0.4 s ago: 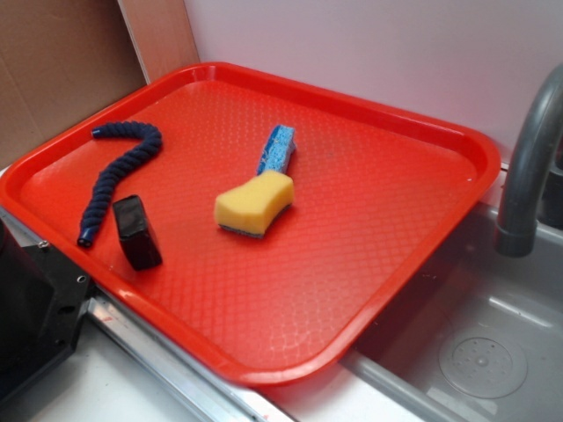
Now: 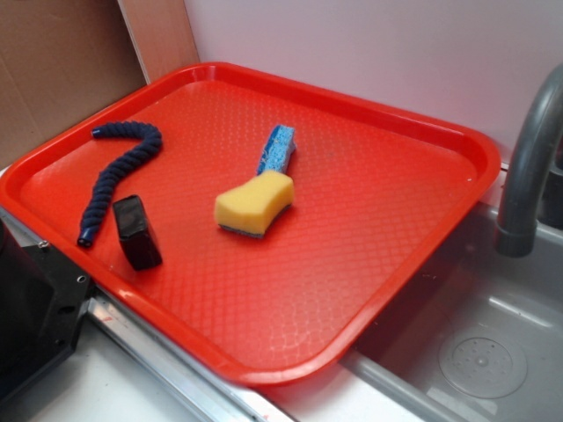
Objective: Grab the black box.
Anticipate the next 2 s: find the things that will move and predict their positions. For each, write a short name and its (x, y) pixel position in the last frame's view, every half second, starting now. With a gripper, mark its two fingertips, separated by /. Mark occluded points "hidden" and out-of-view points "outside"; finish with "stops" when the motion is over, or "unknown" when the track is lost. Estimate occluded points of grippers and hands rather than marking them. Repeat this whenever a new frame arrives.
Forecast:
robot's right gripper: outside (58, 74)/(126, 75) (68, 178)/(136, 172) (115, 230)/(180, 222) (128, 241)/(191, 238)

